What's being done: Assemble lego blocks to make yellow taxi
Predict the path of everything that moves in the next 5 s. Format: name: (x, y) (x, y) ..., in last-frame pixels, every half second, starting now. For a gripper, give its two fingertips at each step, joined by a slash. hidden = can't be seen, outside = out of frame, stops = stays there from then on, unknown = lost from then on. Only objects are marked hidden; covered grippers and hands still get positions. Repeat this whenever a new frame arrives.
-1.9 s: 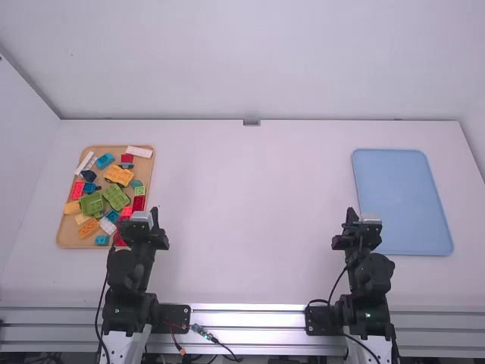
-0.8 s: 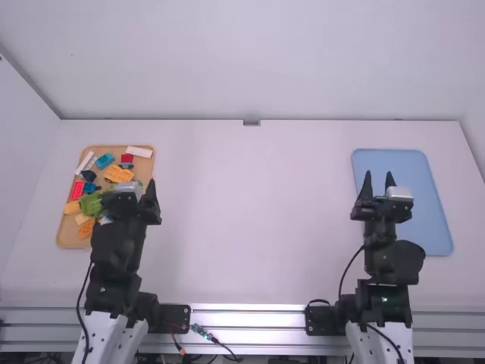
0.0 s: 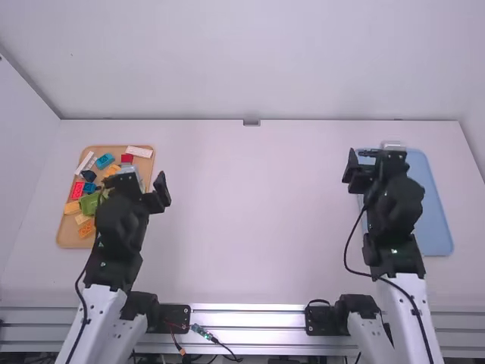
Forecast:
robot's left gripper: (133, 178)/(162, 174) (134, 168)/(169, 162) (139, 176)/(171, 167) (131, 168)/(162, 155) (97, 163)/(122, 143) (100, 177)/(121, 157) (104, 180)/(123, 159) (114, 177)/(129, 159) (117, 182)/(131, 165) stops
robot's right gripper: (352, 150)/(386, 151) (339, 152)/(377, 152) (327, 155)/(362, 154) stops

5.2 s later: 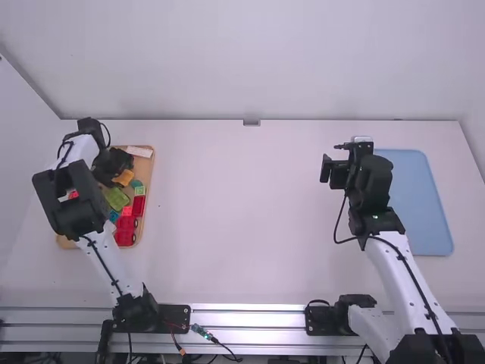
yellow wheeled lego chassis: (119, 176) (119, 176) (119, 176) (119, 176) (117, 175) hidden hidden hidden (241, 187) (242, 210) (242, 228)
robot's left gripper: (117, 184)/(130, 166) (117, 184)/(130, 167) (119, 187)/(132, 171) (121, 189)/(132, 174) (117, 188)/(130, 171) (117, 185)/(128, 171) (118, 188)/(128, 175) (112, 172)/(125, 159) (198, 167)/(215, 172) (229, 216)/(230, 233) (232, 220)/(231, 237)

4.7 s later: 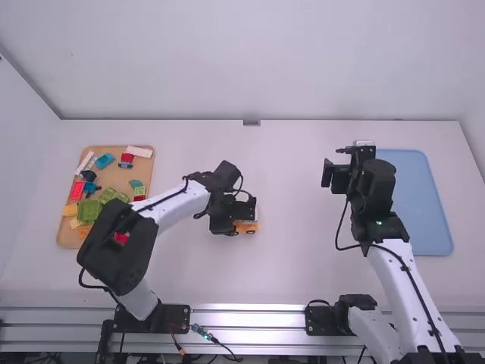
robot's left gripper: (232, 216)/(232, 233) (231, 221)/(231, 238) (233, 222)/(232, 239) (231, 223)/(231, 241) (227, 217)/(227, 246) (203, 180)/(211, 209) (74, 167)/(109, 158) (72, 223)/(75, 195) (86, 231)/(82, 210) (73, 223)/(70, 212) (73, 226)/(69, 213)

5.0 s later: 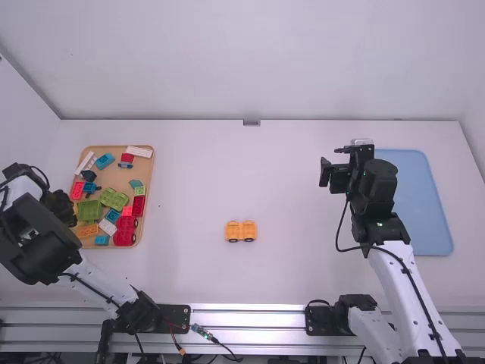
small pale yellow lego brick: hidden hidden hidden hidden hidden hidden hidden (74, 210) (96, 201) (120, 195) (154, 201)
robot's left gripper: (73, 226)/(69, 213) (74, 225)/(70, 216) (73, 230)/(67, 219) (73, 230)/(68, 220) (76, 230)/(70, 219) (78, 226)/(74, 219) (78, 227)/(74, 220) (70, 224)/(67, 218) (71, 220)/(68, 213) (116, 196)/(115, 187) (170, 193)/(174, 186)

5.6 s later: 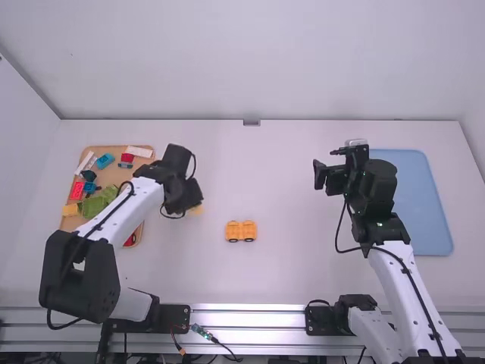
small pale yellow lego brick: (195, 209) (184, 209) hidden hidden hidden hidden hidden (205, 227) stops
robot's left gripper: (189, 206)/(196, 203) (183, 198)/(190, 201) (199, 200)/(201, 208) (206, 221)/(206, 228) (208, 225)/(208, 232) (209, 210)/(208, 237) (214, 173)/(217, 202) (220, 172)/(215, 204) (224, 188)/(220, 220) (209, 197)/(208, 228) (204, 205)/(206, 236)
robot's right gripper: (314, 161)/(348, 156) (314, 161)/(348, 155) (314, 159)/(348, 154) (314, 157)/(349, 152) (314, 157)/(349, 152) (314, 157)/(349, 152) (316, 159)/(350, 154) (292, 183)/(318, 160) (268, 209)/(277, 177) (253, 227)/(257, 196) (247, 240)/(249, 208)

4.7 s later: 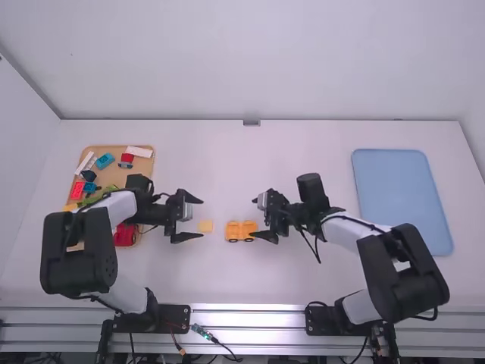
robot's left gripper: (203, 204)/(203, 235) (204, 205)/(206, 236) (203, 204)/(205, 234) (205, 208)/(207, 237) (212, 212)/(212, 240) (210, 216)/(210, 234) (210, 218)/(210, 232) (210, 221)/(210, 230) (210, 221)/(210, 229) (211, 220)/(211, 228) (212, 215)/(212, 222)
robot's right gripper: (249, 234)/(252, 203) (247, 242)/(250, 210) (244, 243)/(246, 213) (237, 245)/(239, 217) (238, 245)/(240, 216) (238, 245)/(240, 217) (238, 245)/(240, 217) (238, 245)/(240, 217) (238, 245)/(241, 217) (239, 240)/(241, 221) (239, 239)/(241, 221)

